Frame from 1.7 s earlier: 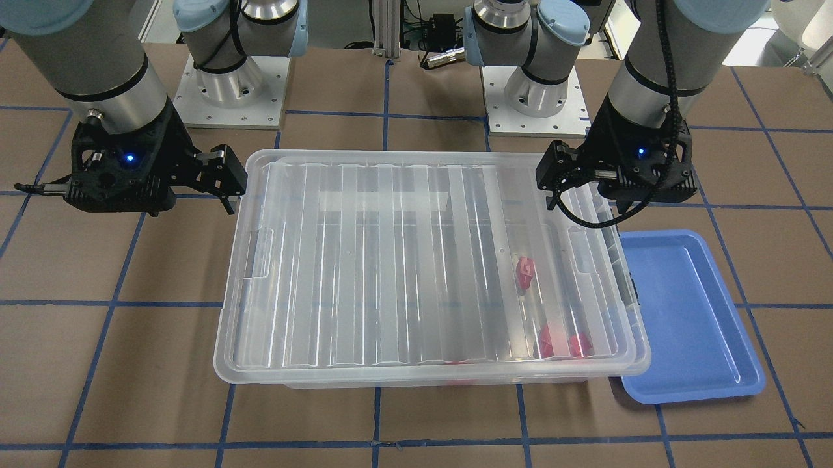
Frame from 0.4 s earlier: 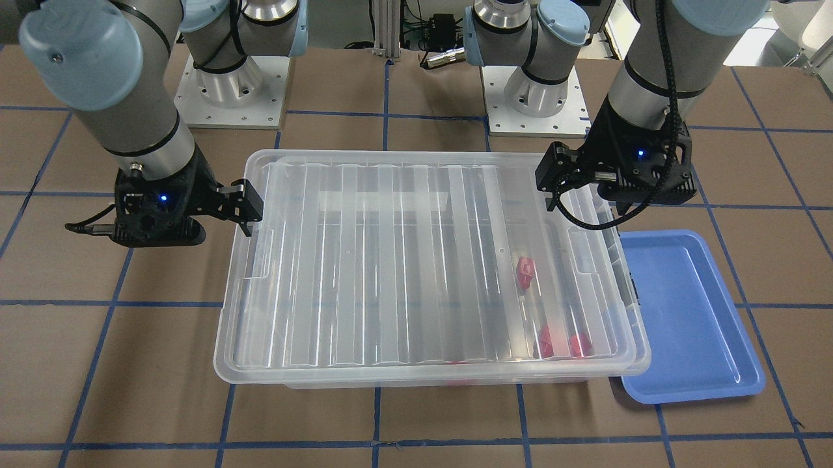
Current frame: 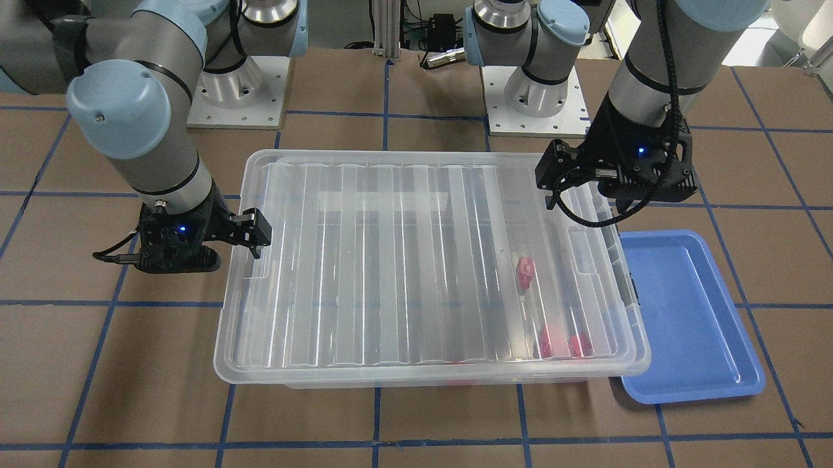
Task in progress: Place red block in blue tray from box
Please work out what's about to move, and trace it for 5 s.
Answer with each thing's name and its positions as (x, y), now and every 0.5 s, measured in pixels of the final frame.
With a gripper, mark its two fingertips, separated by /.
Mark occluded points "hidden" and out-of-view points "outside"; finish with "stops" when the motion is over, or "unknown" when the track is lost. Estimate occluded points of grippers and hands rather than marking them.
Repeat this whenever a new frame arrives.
clear plastic box lid: (424, 257) (409, 257) (395, 257) (347, 257) (323, 257) (309, 256) (304, 255) stops
robot's left gripper: (613, 211)/(549, 207) (613, 211)/(549, 207) (613, 211)/(549, 207) (614, 212)/(549, 208) (613, 213)/(549, 208) (617, 213)/(553, 208) (619, 214)/(554, 209) (617, 213)/(553, 209) (614, 238)/(556, 228) (586, 261)/(537, 250) (567, 264)/(520, 253)
robot's right gripper: (256, 253)/(198, 255) (242, 254)/(183, 254) (210, 256)/(148, 255) (168, 256)/(104, 252) (139, 254)/(74, 250) (130, 252)/(64, 248) (124, 249)/(58, 246) (119, 238)/(49, 234) (151, 196)/(78, 195) (214, 184)/(147, 178) (217, 183)/(151, 177)

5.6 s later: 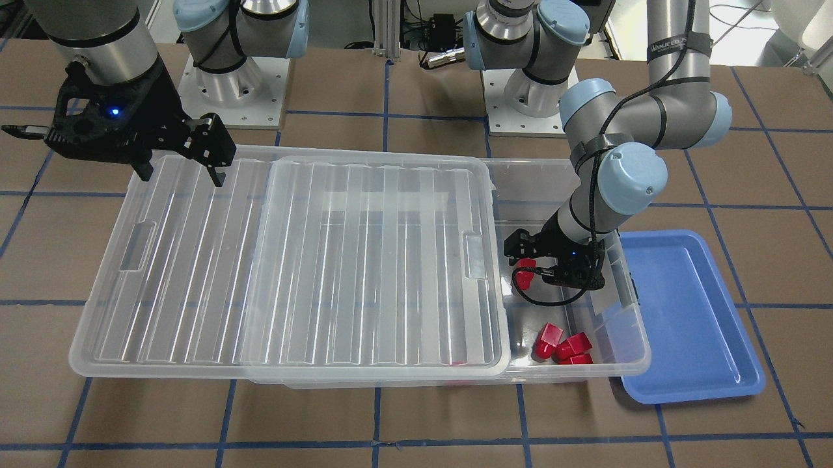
clear plastic box lid: (302, 255) (302, 255) (302, 255) (302, 255) (302, 255) (302, 255) (302, 255) (302, 255) (325, 255) (356, 256) (388, 257)
red block: (525, 272) (525, 272) (525, 272) (527, 271) (552, 264) (577, 256) (624, 275) (677, 301) (681, 309) stops
robot's left gripper: (555, 269)/(511, 262) (551, 273)/(508, 268) (544, 273)/(503, 268) (531, 275)/(510, 273) (539, 278)/(522, 276) (570, 257)/(550, 255) (655, 258)/(635, 257) (692, 298)/(674, 297) (683, 306)/(666, 306) (716, 295)/(669, 293) (691, 250)/(629, 248)
robot's right gripper: (218, 182)/(152, 176) (217, 183)/(151, 177) (217, 184)/(151, 179) (216, 185)/(151, 180) (206, 188)/(141, 181) (109, 195)/(42, 189) (73, 198)/(12, 194) (100, 215)/(45, 211) (132, 226)/(76, 222) (169, 229)/(112, 226) (202, 231)/(145, 227)

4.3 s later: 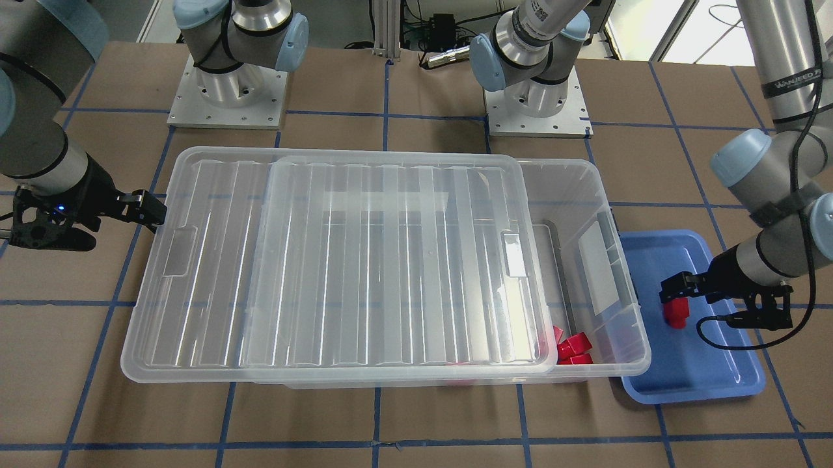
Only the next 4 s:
clear plastic box lid: (345, 256) (377, 257) (409, 257) (420, 257) stops
robot's left gripper: (701, 301)/(661, 301) (720, 268)/(662, 265) (629, 220)/(562, 215) (594, 200)/(529, 192) (600, 202)/(536, 196) (604, 203)/(540, 197) stops
robot's right gripper: (157, 228)/(100, 225) (190, 230)/(134, 227) (218, 231)/(162, 226) (231, 233)/(175, 229) (215, 199)/(151, 194) (239, 158)/(173, 152) stops

